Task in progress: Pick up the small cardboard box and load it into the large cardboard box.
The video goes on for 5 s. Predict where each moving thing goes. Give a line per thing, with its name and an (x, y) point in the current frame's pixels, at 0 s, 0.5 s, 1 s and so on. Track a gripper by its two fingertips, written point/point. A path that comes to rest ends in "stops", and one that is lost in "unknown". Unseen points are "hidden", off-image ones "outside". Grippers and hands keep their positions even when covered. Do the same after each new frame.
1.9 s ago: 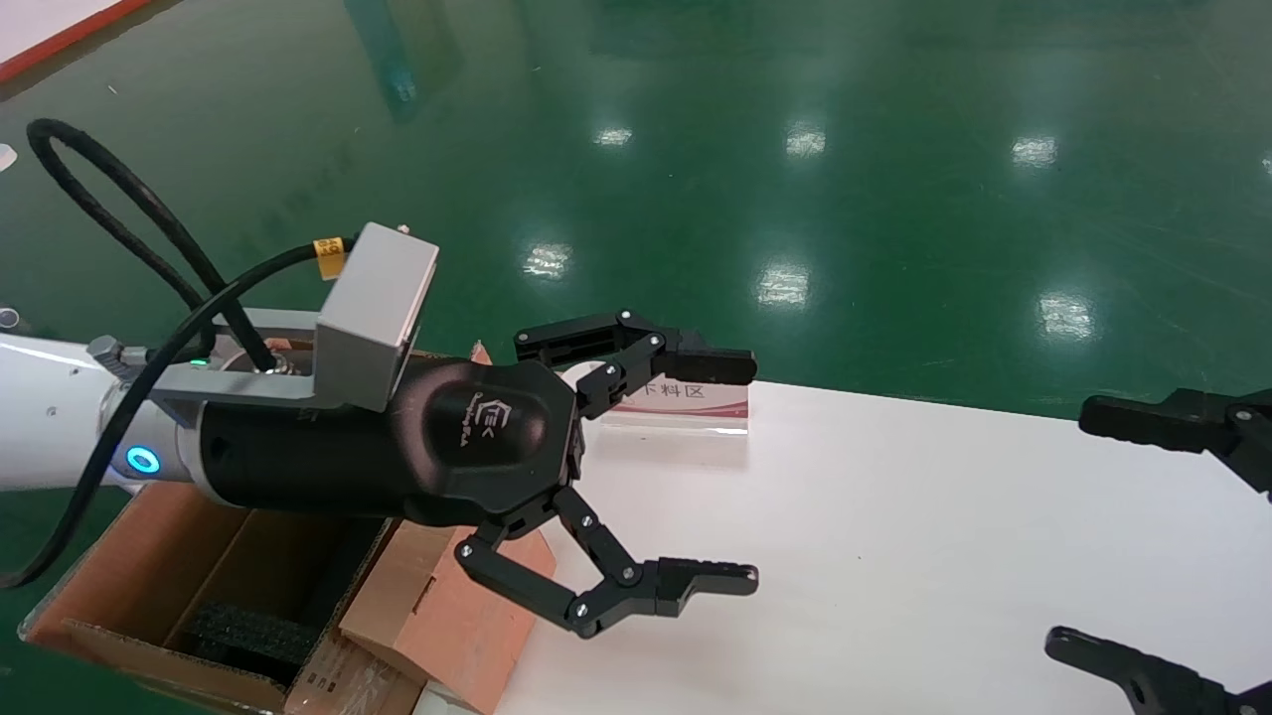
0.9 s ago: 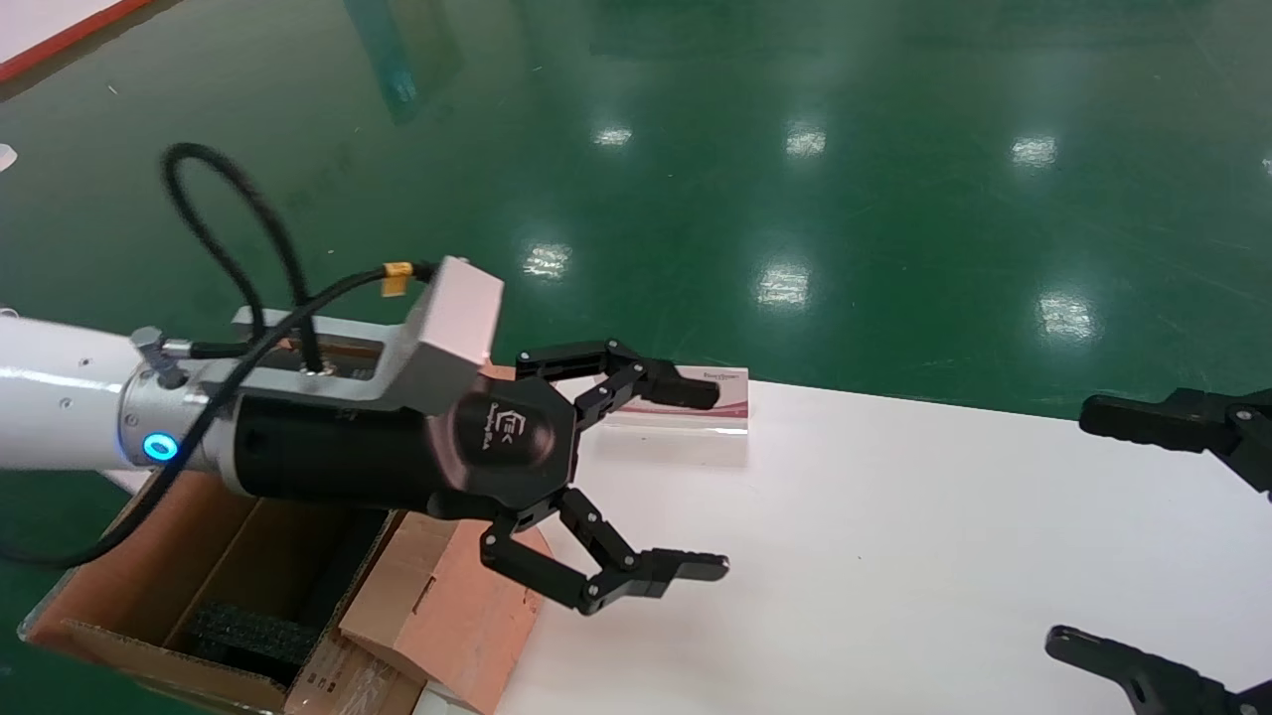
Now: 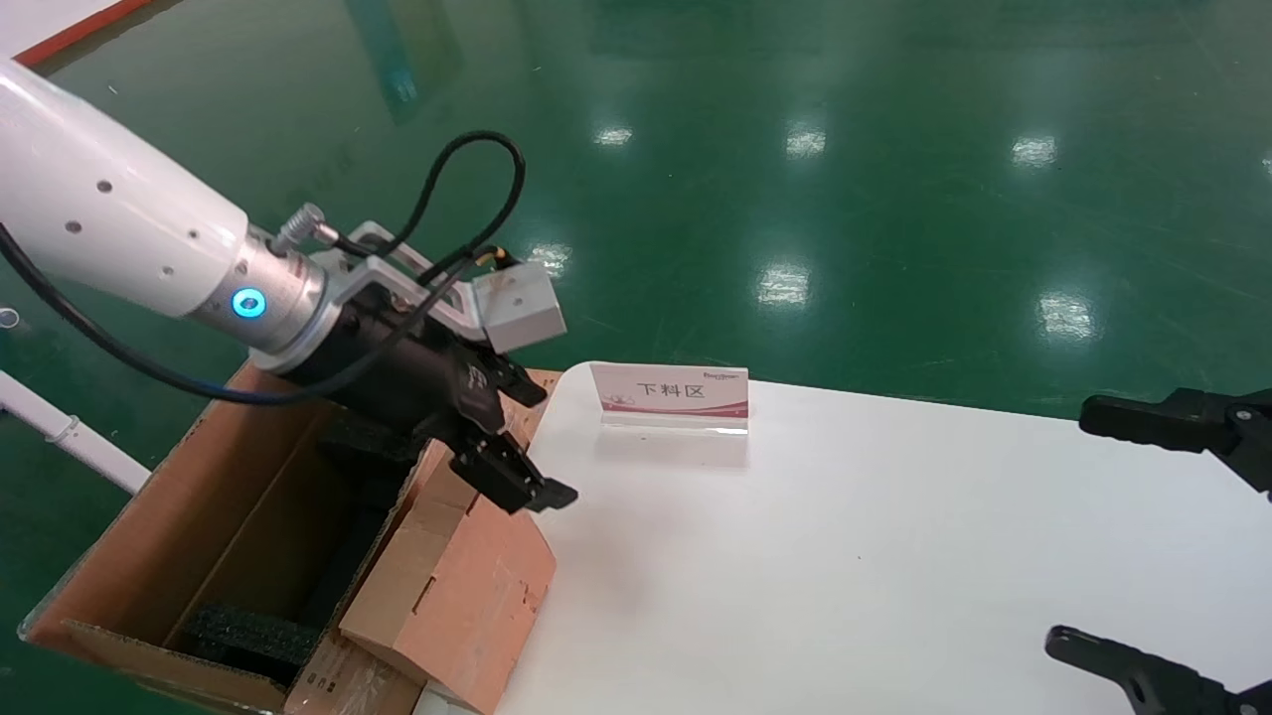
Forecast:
robot's left gripper: (583, 503)/(569, 415) (514, 521)/(493, 439) (459, 596)/(438, 510) (417, 670)/(399, 576) (394, 679)/(374, 586) (413, 674)/(389, 586) (431, 668)/(405, 583) (436, 669)/(409, 585) (439, 670)/(412, 585) stops

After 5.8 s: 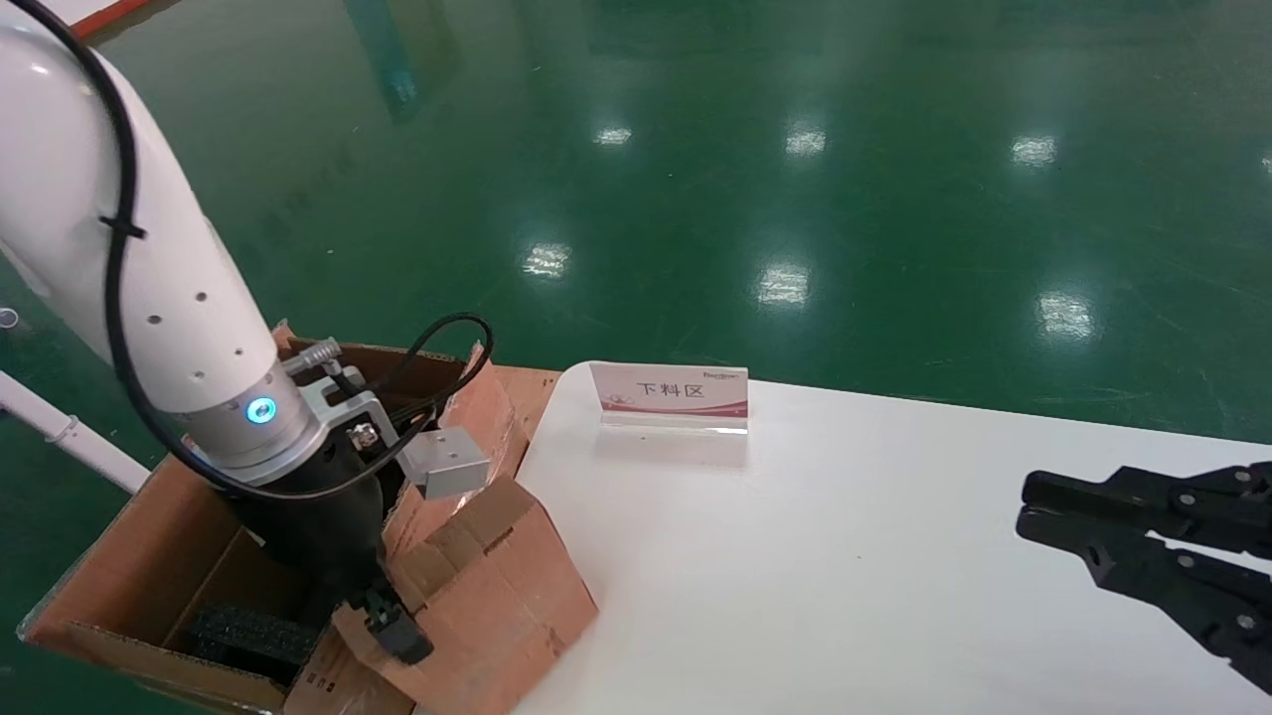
small cardboard box: (473, 606) (409, 423) (306, 323) (206, 414) (177, 477) (186, 496) (198, 494) (211, 489) stops
robot's left gripper: (436, 642)/(426, 612) (404, 494)/(391, 470) (283, 380)/(267, 362) (199, 456)/(183, 439) (148, 527)/(131, 511) (165, 543)/(146, 528) (177, 533)/(157, 520) (182, 521)/(162, 508) (190, 521)/(170, 508) stops

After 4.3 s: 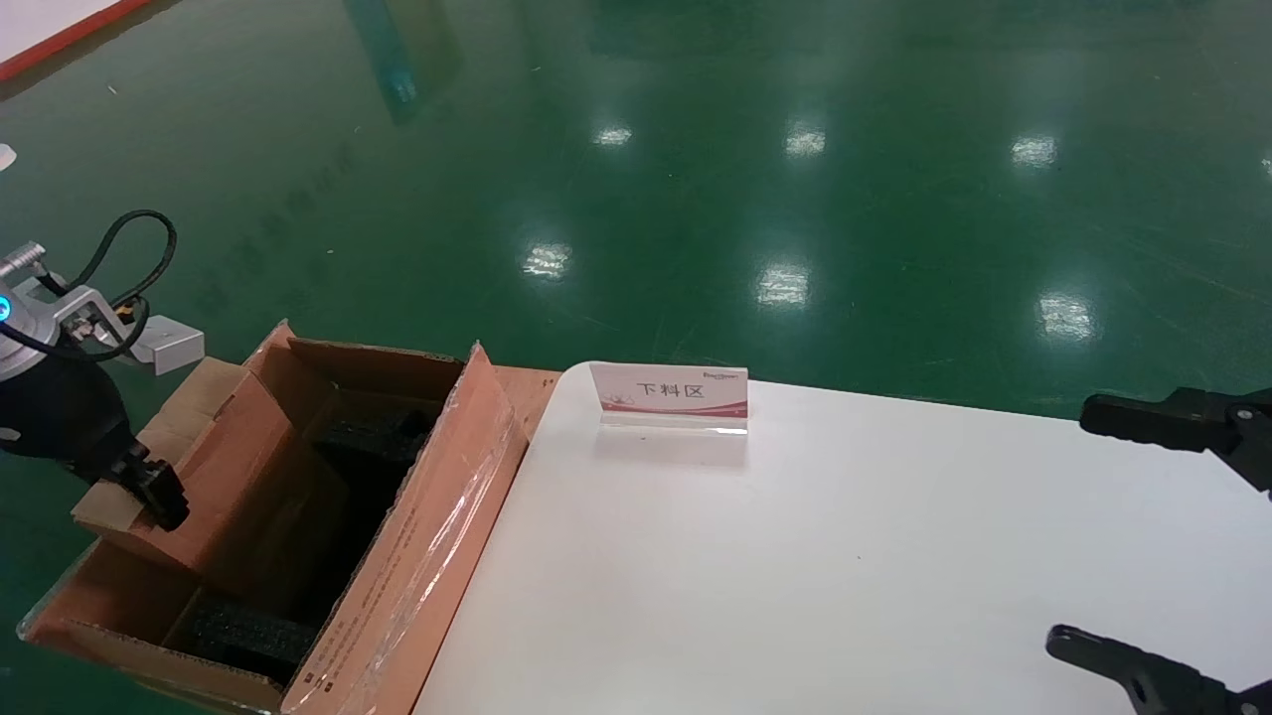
small cardboard box: (219, 493) (215, 493) (215, 496) (207, 496) (223, 500) (276, 538) (310, 570) stops
large open cardboard box: (292, 536) (276, 534) (272, 534) (266, 534) (294, 536) stops
robot's left gripper: (195, 518)/(175, 506) (192, 514)/(171, 502) (190, 520)/(169, 508) (182, 521)/(161, 509) (183, 523)/(154, 506) (193, 526)/(142, 497) (272, 485)/(226, 439) (385, 458)/(359, 393) (514, 510)/(501, 429) (684, 601)/(685, 487) (801, 658)/(809, 501)

